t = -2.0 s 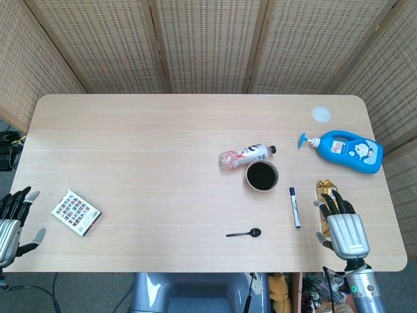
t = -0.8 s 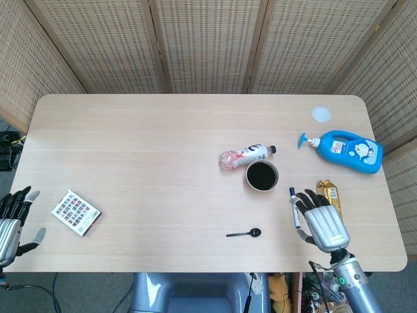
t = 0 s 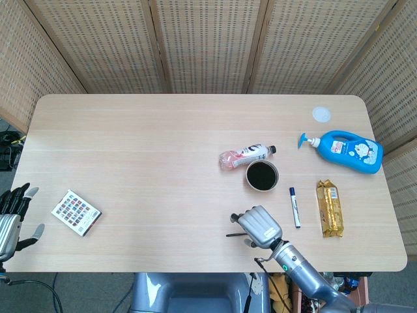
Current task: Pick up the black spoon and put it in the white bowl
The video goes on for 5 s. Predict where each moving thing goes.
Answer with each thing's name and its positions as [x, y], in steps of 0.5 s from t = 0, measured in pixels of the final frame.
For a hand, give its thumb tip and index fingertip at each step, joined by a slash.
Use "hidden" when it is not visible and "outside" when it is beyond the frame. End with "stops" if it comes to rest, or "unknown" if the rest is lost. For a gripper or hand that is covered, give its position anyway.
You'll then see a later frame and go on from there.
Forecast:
black spoon: [246, 233] [246, 233] [246, 233] [246, 233] [246, 233] [246, 233] [245, 233] [244, 231] [243, 225] [244, 217] [248, 195]
right robot hand: [245, 241]/[232, 220] [232, 239]/[221, 224] [229, 237]/[220, 228] [230, 237]/[225, 230] [232, 237]/[227, 230] [233, 237]/[230, 232] [234, 237]/[230, 233] [235, 237]/[231, 233] [235, 234]/[232, 231] [235, 228]/[232, 224] [237, 202]/[234, 198]

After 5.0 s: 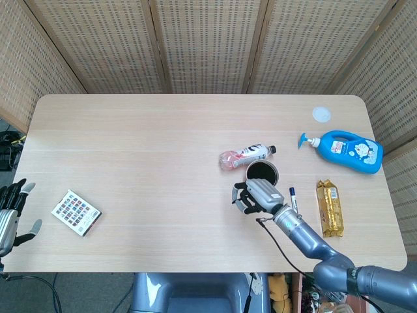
black spoon: [248, 195] [255, 177] [257, 176] [266, 175] [263, 173] [258, 175] [265, 173] [257, 172] [263, 174] [258, 171] [265, 175]
left robot hand: [40, 220]/[35, 183] [38, 221]/[33, 185] [36, 222]/[30, 186] [37, 223]/[31, 186] stops
right robot hand: [237, 202]/[234, 198] [244, 183]/[241, 179] [246, 179]/[244, 176] [256, 177]/[254, 173] [252, 175]/[250, 171] [246, 178]/[244, 175] [254, 174]/[252, 171] [245, 175]/[243, 172] [252, 177]/[250, 173] [247, 174]/[245, 171] [254, 177]/[252, 173]

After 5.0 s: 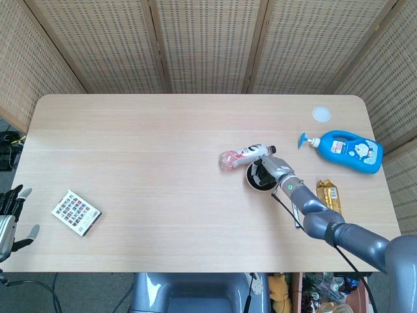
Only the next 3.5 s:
right robot hand: [254, 177]/[252, 173] [253, 171]/[251, 168] [246, 177]/[244, 173] [257, 178]/[255, 175] [262, 184]/[259, 171] [271, 184]/[267, 160] [293, 192]/[292, 162] [309, 210]/[308, 174]

